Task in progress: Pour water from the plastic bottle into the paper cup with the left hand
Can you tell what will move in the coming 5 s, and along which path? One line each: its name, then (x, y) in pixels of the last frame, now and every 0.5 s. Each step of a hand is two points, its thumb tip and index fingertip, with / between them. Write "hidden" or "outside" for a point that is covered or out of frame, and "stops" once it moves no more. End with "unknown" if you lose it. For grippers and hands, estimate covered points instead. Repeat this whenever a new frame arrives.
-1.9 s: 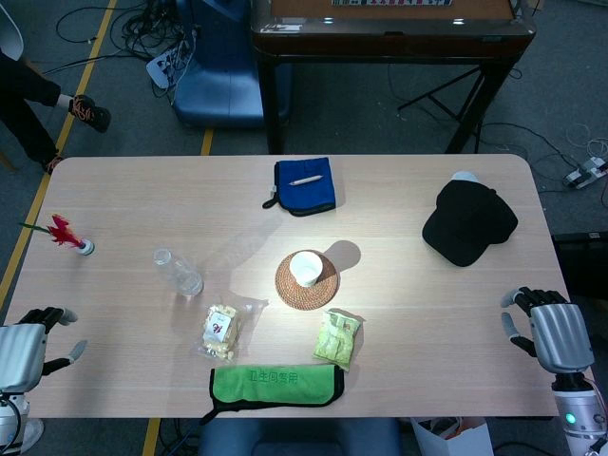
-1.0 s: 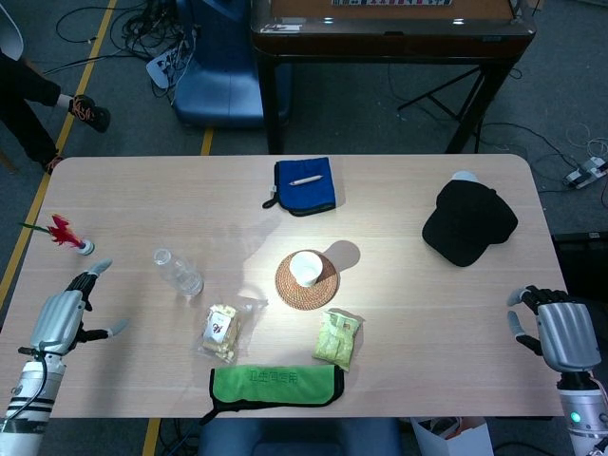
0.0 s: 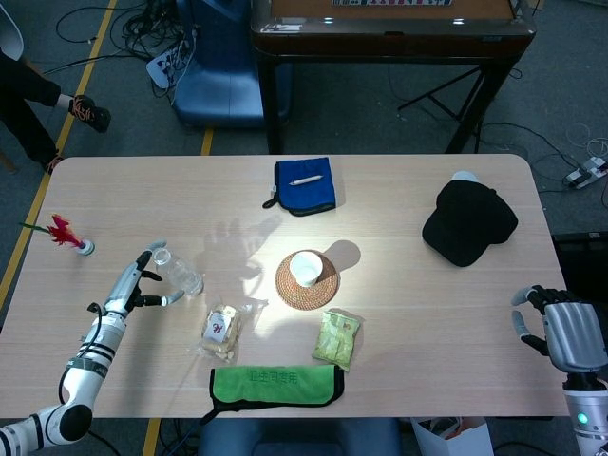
clear plastic bottle: (180, 273) (181, 273) (188, 272) (189, 272) (190, 273) (191, 274) (191, 275) (196, 270) (209, 262) (229, 257) (240, 258)
left robot hand: (182, 292)/(165, 242) (193, 289)/(175, 240) (202, 286)/(184, 237) (206, 284)/(187, 237) (205, 281)/(188, 249) (205, 281)/(188, 259) (209, 282)/(191, 262) (215, 276)/(196, 256) (229, 274)/(215, 246) (242, 271)/(233, 241) (250, 272)/(245, 241)

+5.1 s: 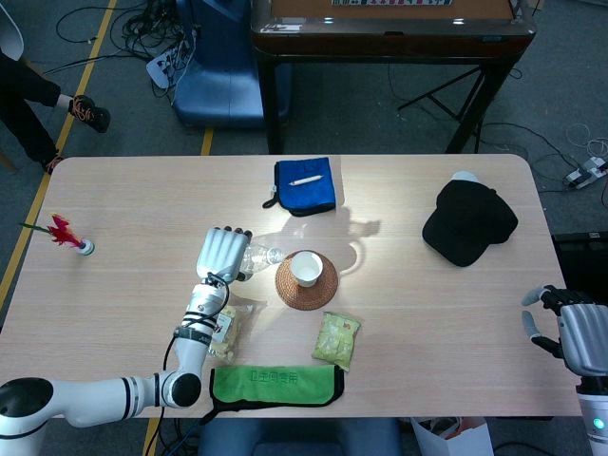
clear plastic bottle: (242, 258) (242, 257) (243, 256) (242, 254) (241, 252) (240, 251) (240, 250) (240, 249) (242, 251) (248, 256) (259, 266)
left robot hand: (252, 273)/(248, 240) (251, 272)/(250, 239) (247, 272)/(256, 240) (243, 270)/(256, 240) (240, 268)/(255, 239) (239, 267)/(255, 238) (238, 266)/(254, 237) (238, 265)/(253, 237) (240, 267)/(255, 238) (249, 272)/(261, 242) (267, 280)/(271, 248)

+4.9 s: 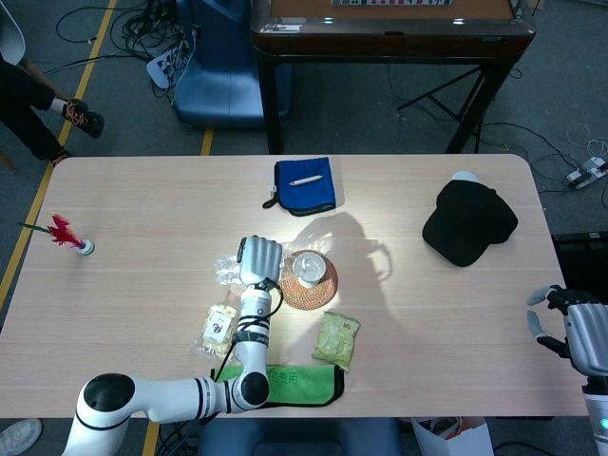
clear plastic bottle: (257, 268) (263, 257) (239, 245) (215, 243) (195, 246) (178, 253) (166, 261) (162, 266) stops
left robot hand: (265, 282)/(272, 251) (275, 272)/(268, 238) (257, 254)/(239, 227) (237, 247)/(212, 224) (216, 247)/(190, 230) (198, 252)/(171, 238) (186, 259)/(161, 246) (180, 263)/(157, 251) (182, 265)/(159, 251) (183, 267)/(166, 246) (185, 268)/(158, 233)
right robot hand: (530, 311)/(528, 304) (528, 313)/(525, 305) (524, 313)/(521, 306) (521, 314)/(519, 307) (519, 314)/(516, 307) stops

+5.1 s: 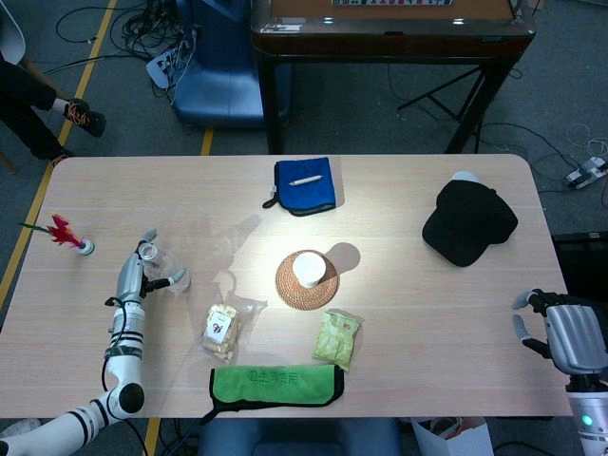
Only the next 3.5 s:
left robot hand: (185, 268)/(156, 230) (187, 274)/(158, 232) (185, 278)/(157, 235) (174, 289)/(146, 242) (152, 309)/(131, 257) (134, 325)/(120, 271) (131, 344)/(125, 314) (121, 346)/(113, 316)

